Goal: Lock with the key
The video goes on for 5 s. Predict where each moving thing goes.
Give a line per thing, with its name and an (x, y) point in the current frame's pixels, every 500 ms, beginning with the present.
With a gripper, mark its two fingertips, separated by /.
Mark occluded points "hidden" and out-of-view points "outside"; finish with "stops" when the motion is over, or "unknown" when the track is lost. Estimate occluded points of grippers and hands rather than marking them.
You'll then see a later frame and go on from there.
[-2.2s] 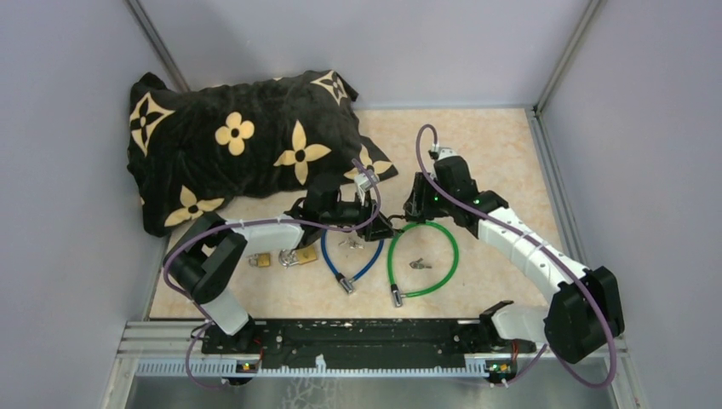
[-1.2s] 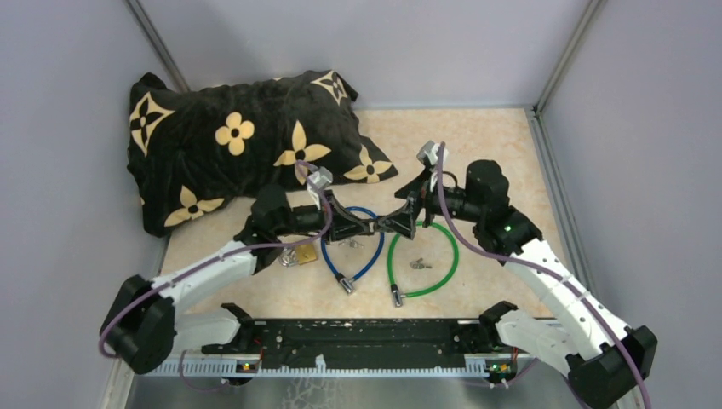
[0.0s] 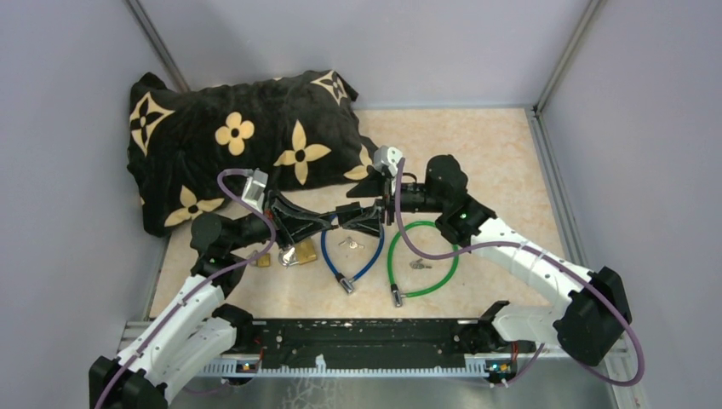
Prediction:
black padlock: (344, 214) (341, 214) (340, 214) (338, 212) (335, 207) (335, 202) (338, 200) (338, 195) (337, 188) (335, 182) (336, 177)
black-headed key: (367, 210) (363, 211) (361, 210) (360, 209) (357, 205) (357, 201) (360, 200) (359, 193) (357, 185) (356, 179) (355, 173)
robot's left gripper: (330, 220)/(330, 220) (328, 218)/(328, 219) (320, 211)/(322, 219) (323, 217)/(323, 217) (324, 212)/(324, 212) (326, 202)/(326, 202) (331, 200)/(331, 200) (332, 195)/(332, 195) (331, 186)/(331, 186) (329, 180)/(329, 180) (335, 179)/(335, 179)
robot's right gripper: (342, 223)/(345, 196) (340, 220)/(340, 211) (341, 221)/(341, 212) (340, 219)/(340, 210) (333, 215)/(334, 206) (328, 212)/(329, 204) (330, 209)/(331, 202) (329, 201)/(332, 195) (326, 194)/(328, 186) (322, 187)/(321, 177) (330, 186)/(330, 175)

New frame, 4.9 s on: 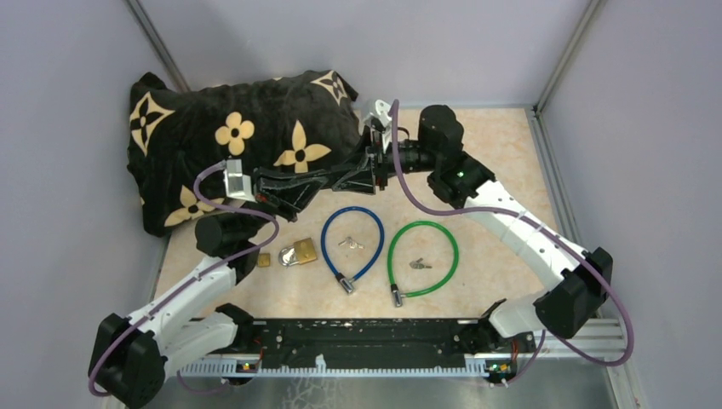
black padlock: (334, 176) (355, 185) (360, 185) (360, 180) (361, 177) (361, 178) (353, 205) (340, 227) (333, 227) (327, 222) (322, 246)
black-headed key: (355, 173) hidden hidden hidden hidden hidden hidden (361, 224) (361, 222) (392, 198) (376, 216)
robot's left gripper: (333, 179)/(333, 179) (353, 191)/(353, 191) (357, 192)/(357, 192) (358, 191)/(358, 191) (362, 184)/(362, 184) (365, 183)/(365, 183) (353, 210)/(353, 210) (329, 229)/(329, 229) (325, 229)/(325, 229) (320, 225)/(320, 225) (319, 244)/(319, 244)
robot's right gripper: (328, 186)/(328, 175) (346, 194)/(348, 184) (349, 194)/(350, 184) (347, 191)/(348, 181) (351, 185)/(352, 175) (353, 184)/(354, 174) (349, 213)/(349, 197) (362, 219)/(365, 192) (353, 226)/(353, 219) (385, 207)/(385, 207) (397, 203)/(397, 202)

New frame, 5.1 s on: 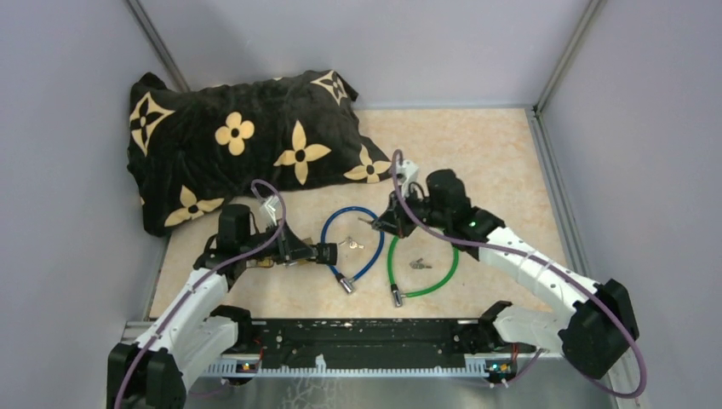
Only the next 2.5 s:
black padlock: (320, 253) (313, 287) (308, 288) stops
black-headed key: (370, 223) (335, 261) (318, 297) (309, 310) stops
robot's left gripper: (317, 252)/(317, 252) (306, 284)/(317, 274) (257, 240)/(278, 225) (204, 226)/(234, 210) (202, 217)/(236, 206) (231, 206)/(263, 207)
robot's right gripper: (374, 222)/(375, 222) (338, 261)/(338, 261) (321, 297)/(321, 297) (308, 310)/(309, 309) (300, 298)/(326, 279) (465, 196)/(500, 204)

